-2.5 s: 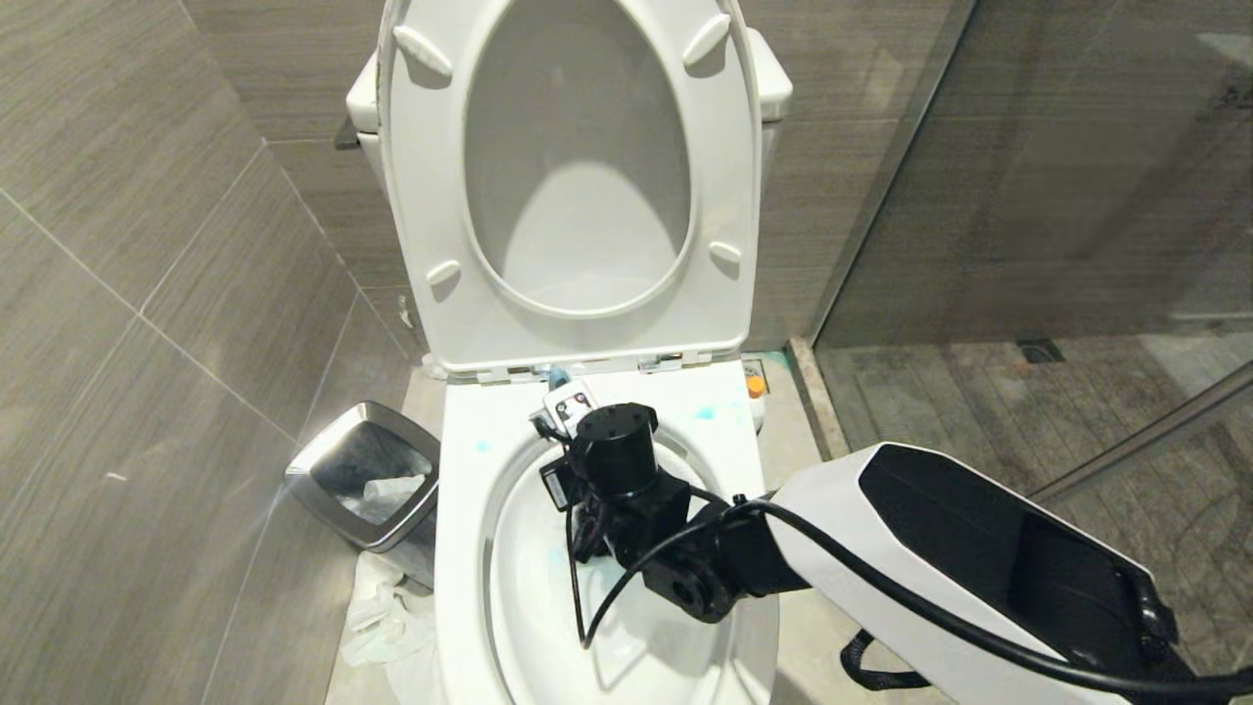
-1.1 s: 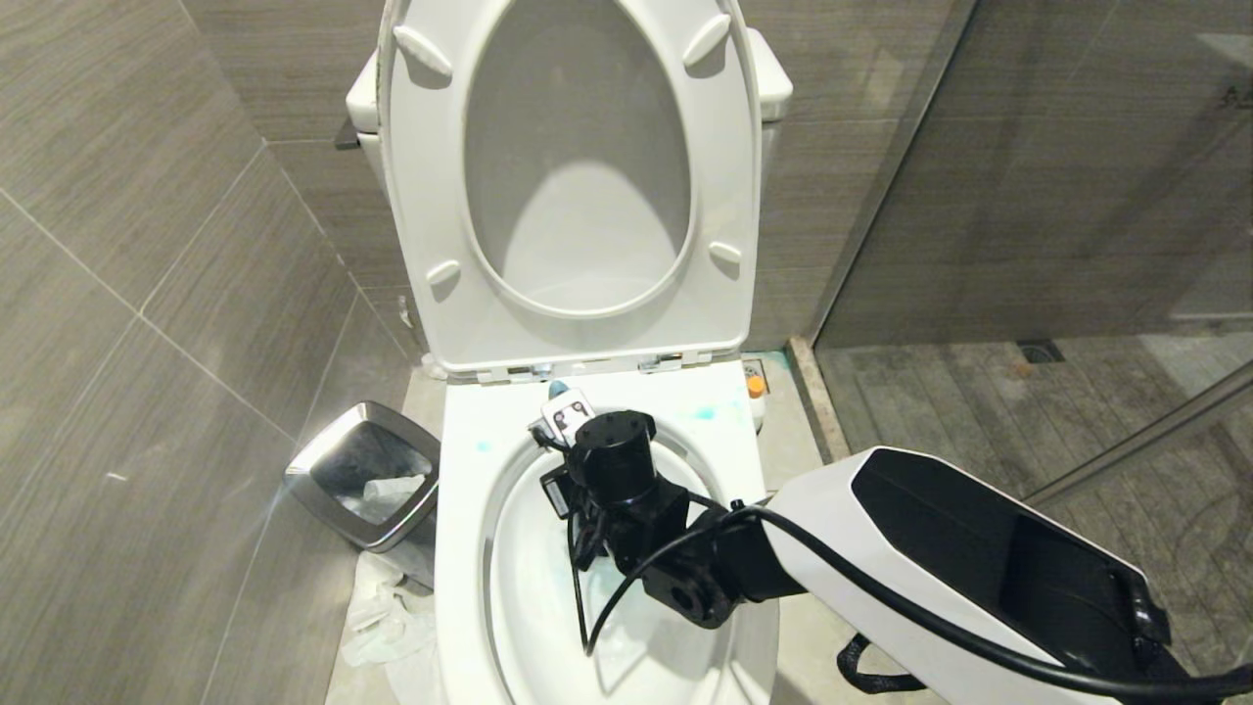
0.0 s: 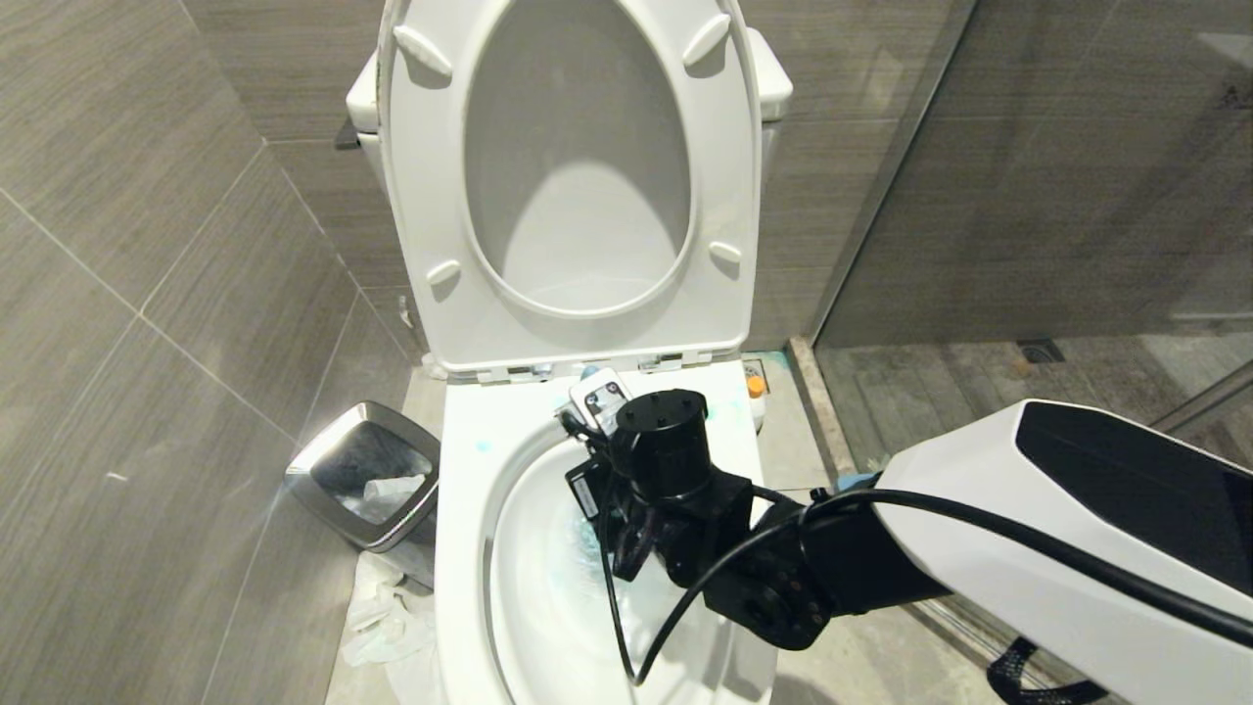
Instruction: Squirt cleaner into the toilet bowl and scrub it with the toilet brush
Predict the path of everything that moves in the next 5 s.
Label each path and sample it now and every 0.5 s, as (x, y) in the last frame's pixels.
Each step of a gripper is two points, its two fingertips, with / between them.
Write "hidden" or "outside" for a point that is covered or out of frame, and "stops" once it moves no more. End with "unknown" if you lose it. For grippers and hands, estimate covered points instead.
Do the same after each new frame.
blue toilet brush with black bristles: (605, 470) (604, 445) (579, 430) (547, 460) (533, 508) (545, 557) (577, 589) (634, 584) (691, 533) (706, 481) (689, 446)
robot's right gripper: (595, 435)/(607, 429) (588, 398)/(601, 393) (564, 387)/(576, 381) (519, 411)/(532, 404) (491, 461)/(505, 453) (511, 514)/(526, 503) (541, 557)/(557, 545) (616, 558)/(632, 547) (679, 495)/(695, 487) (702, 440)/(716, 434) (683, 400)/(697, 395)

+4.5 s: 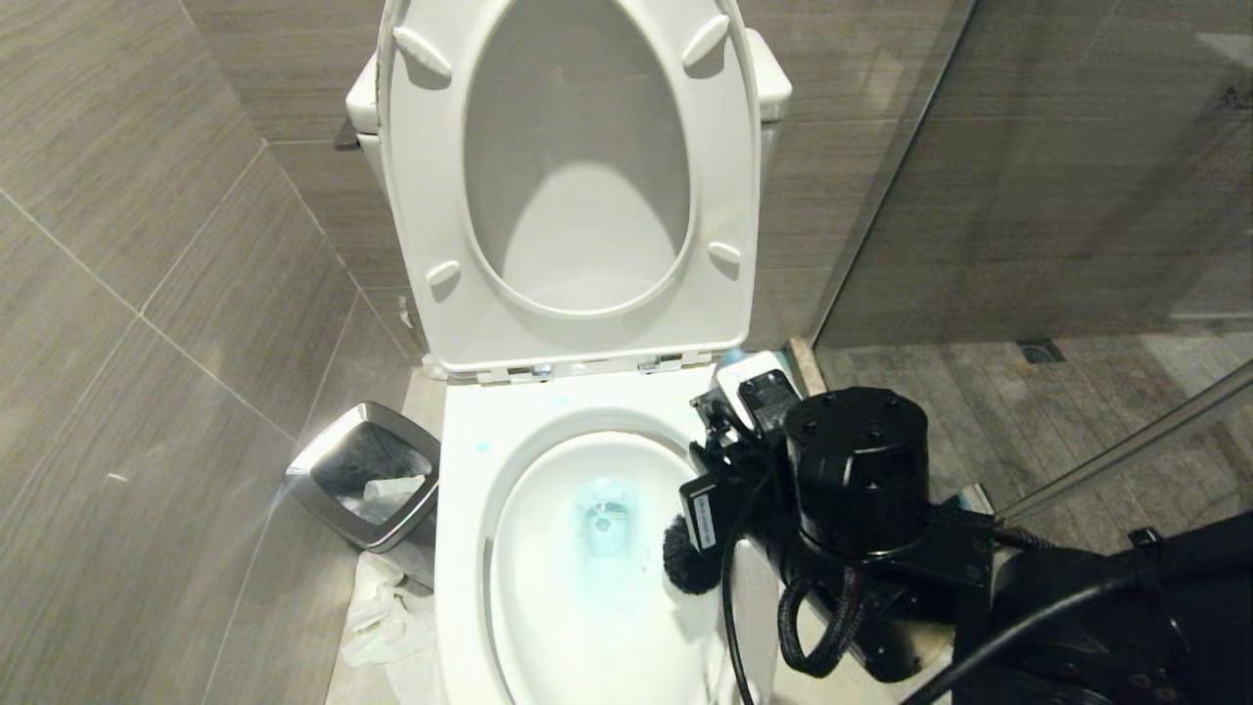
blue toilet brush with black bristles: (707, 484) (690, 449) (656, 419) (612, 411) (562, 418) (516, 454) (494, 521) (525, 579) (585, 627) (671, 622) (718, 550)
robot's right gripper: (702, 444)/(717, 438) (684, 401)/(699, 397) (646, 377)/(659, 373) (604, 362)/(617, 358) (556, 369)/(569, 365) (488, 405)/(502, 399) (454, 471)/(470, 462) (479, 549)/(496, 537) (569, 587)/(586, 574) (654, 581)/(671, 569) (721, 515)/(737, 507)

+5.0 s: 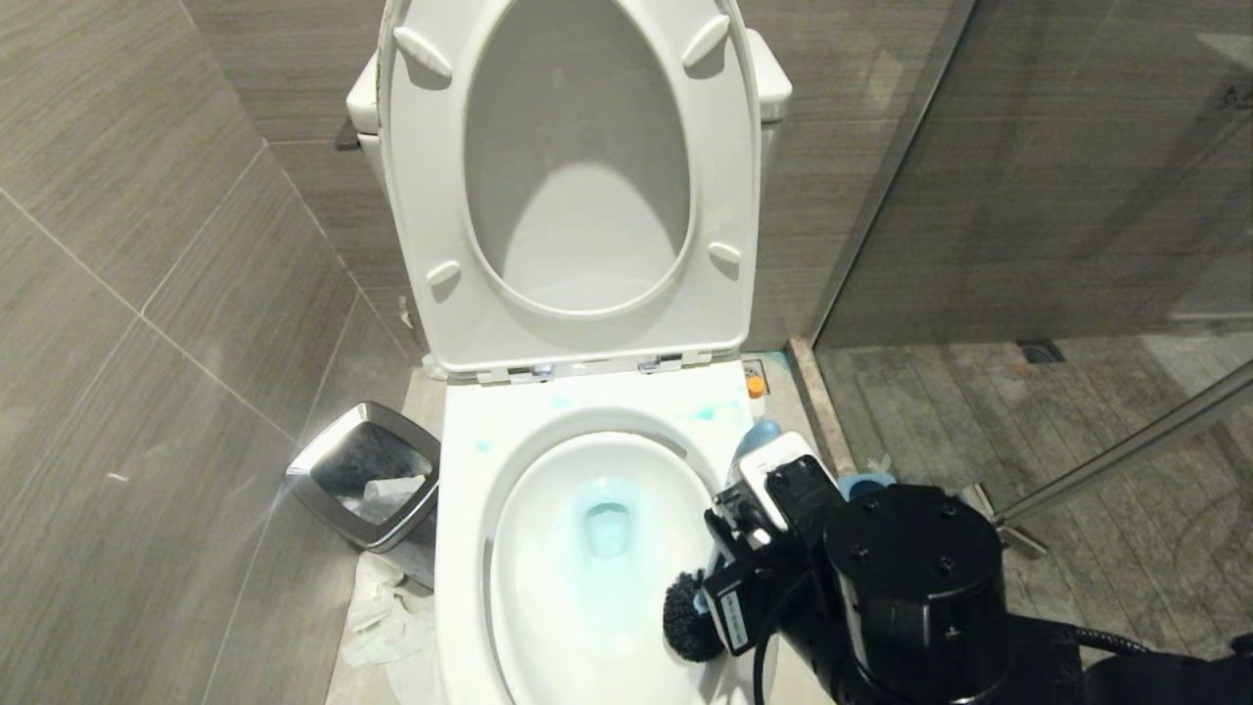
blue toilet brush with black bristles: (718, 550) (700, 510) (681, 469) (662, 430) (644, 421) (628, 434) (615, 439) (612, 419) (650, 345) (798, 270) (940, 259)
robot's right gripper: (721, 515)/(737, 507) (716, 454)/(730, 448) (686, 419)/(700, 414) (652, 400)/(665, 397) (634, 386)/(647, 382) (619, 391)/(632, 388) (604, 415)/(617, 411) (592, 386)/(606, 382) (631, 308)/(649, 304) (800, 222)/(819, 218) (952, 225)/(970, 222)

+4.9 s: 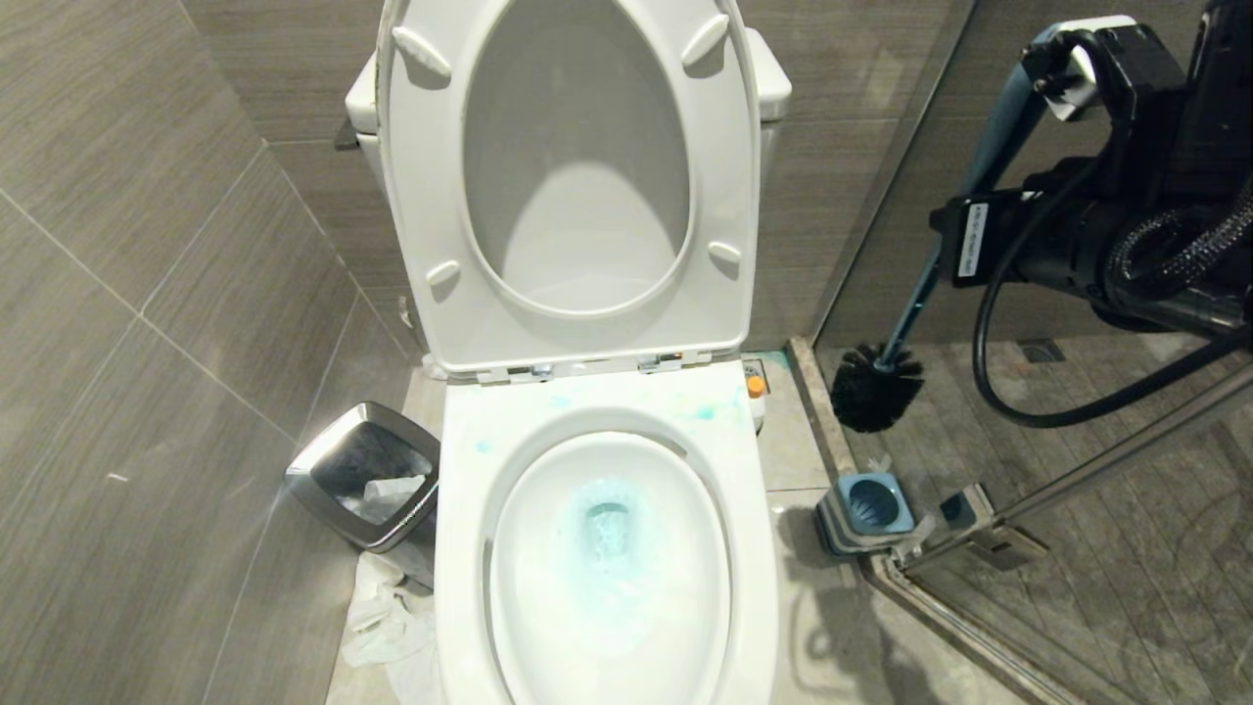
blue toilet brush with black bristles: (938, 251) (955, 309) (950, 366) (929, 412) (914, 438) (903, 459) (906, 472) stops
robot's right gripper: (942, 215)/(960, 213) (967, 285)/(983, 284) (959, 338)/(973, 337) (932, 379)/(944, 379) (912, 418)/(923, 418) (903, 437)/(914, 437) (909, 469)/(910, 469) (925, 517)/(927, 517) (980, 524)/(981, 524) (1089, 375)/(1092, 374) outside

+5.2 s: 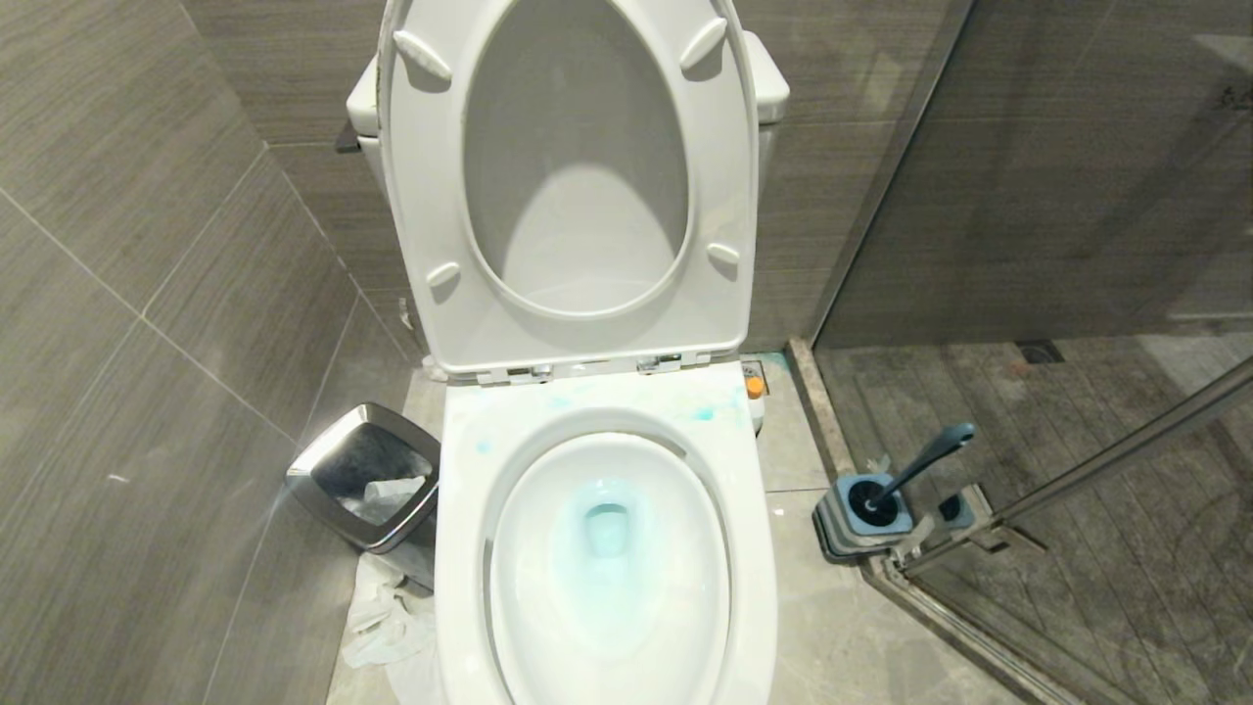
robot's left gripper: outside outside outside outside outside outside outside outside outside (247, 28)/(250, 28) (298, 62)/(300, 61)

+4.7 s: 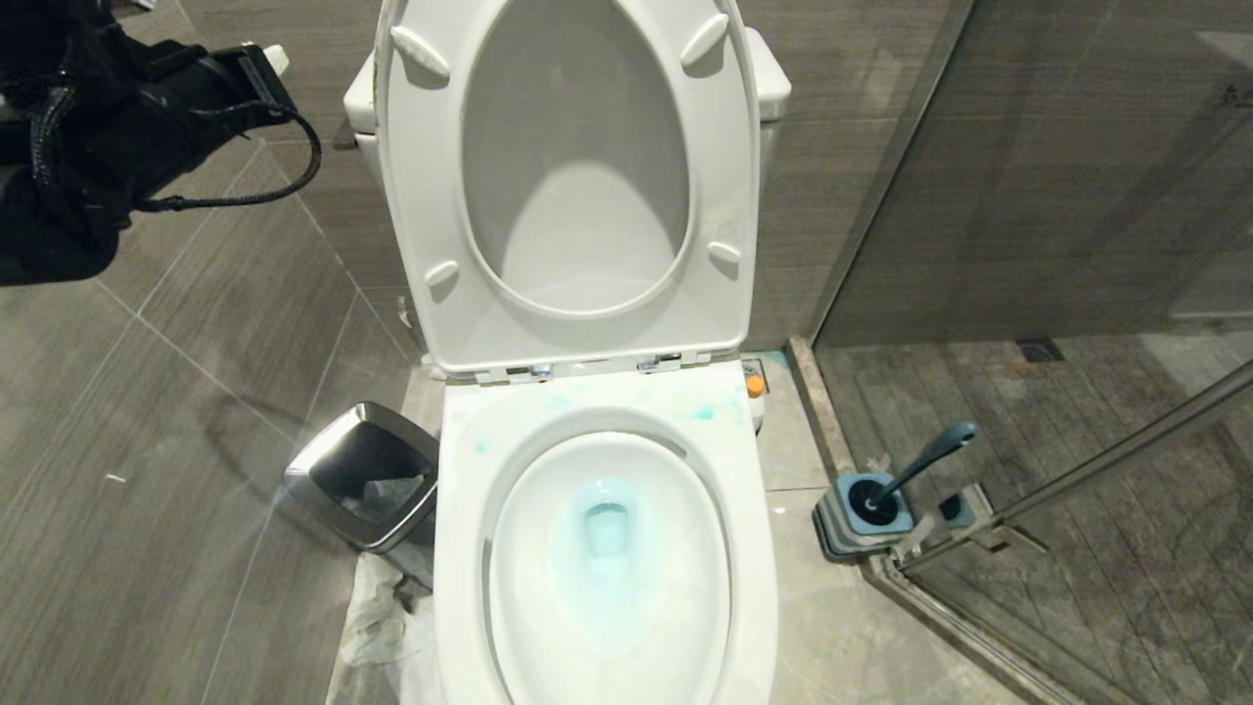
chrome flush lever: (347, 135) (347, 135) (347, 135) (353, 145) (359, 155) (364, 162) (362, 159) (357, 151) (345, 131) stops
robot's left gripper: (279, 56)/(282, 55) (311, 72)/(313, 71) (340, 107)/(342, 107) (366, 157)/(368, 157) (390, 195)/(391, 195) (408, 216)/(409, 216) (406, 211)/(407, 211) (383, 167)/(385, 167) (267, 27)/(270, 26) outside outside

